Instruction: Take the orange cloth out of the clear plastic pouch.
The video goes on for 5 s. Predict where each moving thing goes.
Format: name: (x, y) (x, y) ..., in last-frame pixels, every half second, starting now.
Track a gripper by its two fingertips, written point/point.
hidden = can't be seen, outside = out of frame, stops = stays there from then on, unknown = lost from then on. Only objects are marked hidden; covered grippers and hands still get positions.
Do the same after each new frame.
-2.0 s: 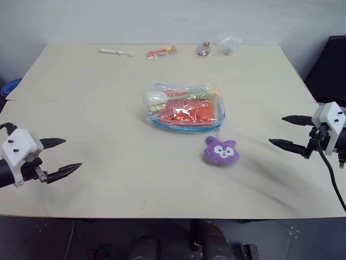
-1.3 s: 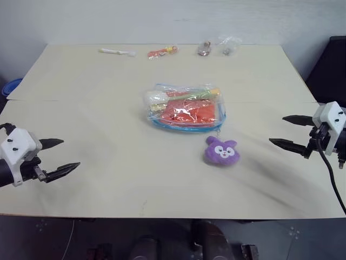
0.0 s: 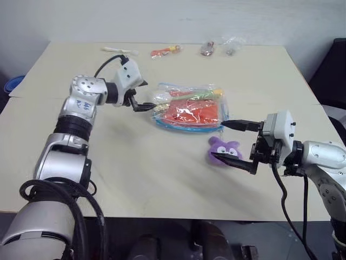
green bottle brush in plastic wrap: (186, 99) (187, 99) (154, 91) (88, 91) (48, 120) (37, 127) (39, 127) (39, 127) (39, 127) (41, 127) (42, 126)
clear plastic pouch with blue trim: (191, 108) (191, 108) (188, 108) (186, 108) (190, 108) (189, 108) (191, 108) (191, 108) (188, 109) (163, 125) (147, 134)
orange cloth: (190, 108) (190, 108) (188, 108) (185, 108) (189, 108) (188, 108) (190, 108) (190, 108) (185, 109) (162, 125) (147, 135)
purple plush keychain: (225, 152) (225, 152) (224, 151) (222, 151) (224, 152) (224, 152) (225, 152) (225, 152) (224, 152) (222, 153) (219, 154)
left gripper: (148, 84)/(157, 106) (156, 96)/(163, 112) (127, 100)/(133, 106) (64, 111)/(73, 115) (14, 136)/(36, 144) (79, 107)/(92, 129) (154, 99)/(152, 124) (161, 105)/(162, 121) (159, 114)/(159, 118) (130, 134)/(130, 137) (113, 146)/(111, 149)
right gripper: (221, 123)/(210, 153) (222, 126)/(210, 155) (222, 122)/(210, 150) (214, 121)/(205, 151) (205, 122)/(200, 153) (209, 122)/(203, 153) (224, 125)/(214, 153) (232, 124)/(218, 152) (232, 128)/(220, 157) (230, 136)/(224, 166) (227, 142)/(227, 173)

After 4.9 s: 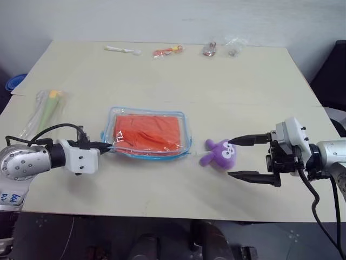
green bottle brush in plastic wrap: (42, 126) (42, 126) (41, 127) (36, 129) (34, 130) stops
clear plastic pouch with blue trim: (147, 134) (146, 137) (145, 139) (143, 140) (139, 141) (141, 141) (143, 144) stops
orange cloth: (147, 134) (146, 138) (145, 140) (143, 141) (140, 142) (141, 141) (143, 144) stops
purple plush keychain: (220, 154) (217, 154) (215, 154) (214, 154) (210, 155) (210, 161) (199, 184) (197, 187) (198, 186) stops
left gripper: (113, 145)/(112, 148) (111, 150)/(110, 154) (111, 149)/(109, 158) (118, 136)/(118, 163) (129, 134)/(130, 168) (132, 134)/(136, 167) (135, 137)/(138, 170) (136, 142)/(139, 174) (137, 146)/(139, 178) (138, 150)/(140, 182) (139, 152)/(141, 184)
right gripper: (228, 142)/(227, 173) (227, 142)/(227, 174) (225, 143)/(225, 173) (222, 144)/(220, 170) (216, 149)/(213, 166) (214, 163)/(213, 168) (199, 185)/(198, 189) (194, 184)/(194, 201) (196, 164)/(196, 188) (195, 136)/(194, 158) (189, 143)/(191, 159)

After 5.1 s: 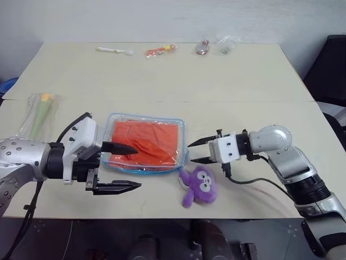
clear plastic pouch with blue trim: (145, 144) (145, 144) (145, 144) (145, 144) (145, 144) (144, 143) (141, 140) (141, 140) (140, 141) stops
orange cloth: (145, 145) (145, 145) (145, 145) (145, 145) (145, 145) (143, 144) (140, 141) (141, 140) (139, 141) stops
purple plush keychain: (200, 186) (200, 186) (200, 186) (200, 186) (198, 186) (183, 175) (189, 168) (193, 163) (178, 172) (163, 182) (162, 184)
left gripper: (139, 152)/(142, 185) (141, 151)/(143, 185) (139, 153)/(143, 186) (142, 151)/(144, 185) (142, 151)/(144, 184) (141, 152)/(144, 185) (139, 150)/(143, 183) (139, 150)/(142, 183) (139, 152)/(143, 185) (139, 154)/(143, 188) (144, 162)/(146, 195)
right gripper: (187, 146)/(190, 160) (184, 149)/(187, 163) (217, 152)/(218, 165) (204, 171)/(204, 184) (201, 174)/(200, 181) (187, 164)/(185, 168) (191, 160)/(192, 164) (196, 154)/(197, 160) (181, 162)/(185, 174) (165, 171)/(173, 188) (164, 154)/(169, 176)

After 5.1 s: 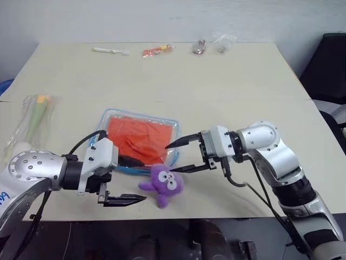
clear plastic pouch with blue trim: (138, 142) (137, 142) (137, 142) (136, 141) (136, 142) (136, 141) (136, 141) (142, 142) (148, 144) (155, 146) (159, 147)
orange cloth: (138, 142) (137, 141) (137, 141) (137, 141) (137, 141) (137, 141) (137, 141) (142, 142) (148, 144) (155, 147) (159, 147)
purple plush keychain: (163, 184) (163, 184) (163, 184) (164, 183) (165, 182) (166, 184) (164, 186) (145, 181) (124, 184) (98, 180) (85, 178)
left gripper: (145, 165)/(147, 198) (146, 162)/(149, 194) (146, 159)/(150, 190) (148, 157)/(153, 184) (158, 157)/(168, 174) (168, 162)/(176, 176) (165, 170)/(167, 172) (140, 171)/(142, 174) (116, 175)/(118, 178) (87, 168)/(89, 171) (74, 165)/(76, 167)
right gripper: (165, 148)/(169, 171) (169, 153)/(172, 165) (164, 155)/(169, 166) (165, 161)/(167, 164) (167, 160)/(169, 163) (167, 160)/(169, 162) (167, 160)/(169, 162) (175, 159)/(177, 162) (184, 157)/(187, 159) (195, 157)/(197, 159) (201, 154)/(204, 157)

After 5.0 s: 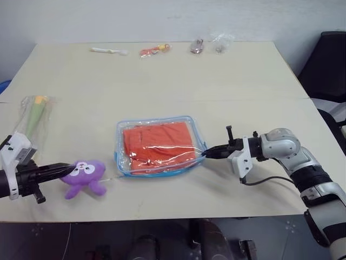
green bottle brush in plastic wrap: (30, 133) (30, 133) (30, 133) (34, 130) (36, 128) stops
clear plastic pouch with blue trim: (159, 147) (160, 147) (160, 147) (164, 148) (166, 148) (167, 147) (167, 145) (167, 143) (169, 144) (172, 145) (172, 148)
orange cloth: (159, 147) (159, 148) (159, 148) (163, 148) (166, 148) (167, 148) (167, 146) (167, 144) (168, 145) (171, 146) (170, 149)
purple plush keychain: (85, 178) (94, 178) (94, 178) (100, 177) (104, 177) (106, 177) (107, 176) (107, 176) (111, 175) (114, 175) (115, 175)
left gripper: (74, 165)/(76, 167) (73, 168)/(86, 187) (120, 156)/(119, 187) (129, 157)/(129, 183) (135, 157)/(135, 180) (138, 157)/(137, 177) (139, 157)/(139, 171) (141, 158)/(140, 166) (142, 159)/(141, 163) (145, 160)/(144, 164) (145, 163)/(144, 168)
right gripper: (201, 154)/(204, 157) (203, 145)/(209, 171) (209, 147)/(211, 179) (206, 149)/(206, 176) (204, 153)/(204, 174) (203, 154)/(203, 173) (203, 154)/(203, 173) (203, 154)/(203, 172) (202, 160)/(202, 172) (200, 168)/(200, 170) (199, 168)/(199, 170)

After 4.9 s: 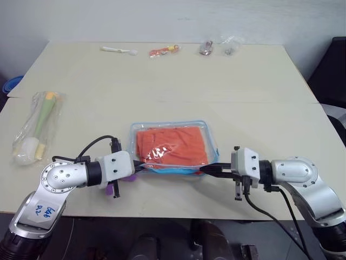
clear plastic pouch with blue trim: (172, 148) (170, 151) (170, 151) (170, 152) (169, 152) (169, 151) (171, 150) (172, 147) (175, 147) (174, 145) (169, 141)
orange cloth: (171, 149) (169, 151) (169, 151) (169, 151) (169, 151) (169, 151) (171, 150) (171, 148) (173, 147) (172, 145) (168, 141)
left gripper: (145, 163)/(144, 167) (144, 165)/(143, 170) (142, 159)/(143, 174) (139, 155)/(143, 173) (141, 165)/(139, 168) (139, 159)/(139, 164) (144, 158)/(144, 163) (146, 157)/(145, 161) (148, 156)/(148, 160) (149, 155)/(149, 160) (150, 154)/(150, 159)
right gripper: (200, 168)/(200, 170) (198, 168)/(198, 170) (199, 169)/(199, 172) (199, 171)/(199, 173) (199, 171)/(199, 173) (200, 172)/(200, 174) (194, 173)/(195, 177) (194, 162)/(192, 171) (194, 161)/(190, 174) (192, 158)/(188, 171) (187, 153)/(182, 164)

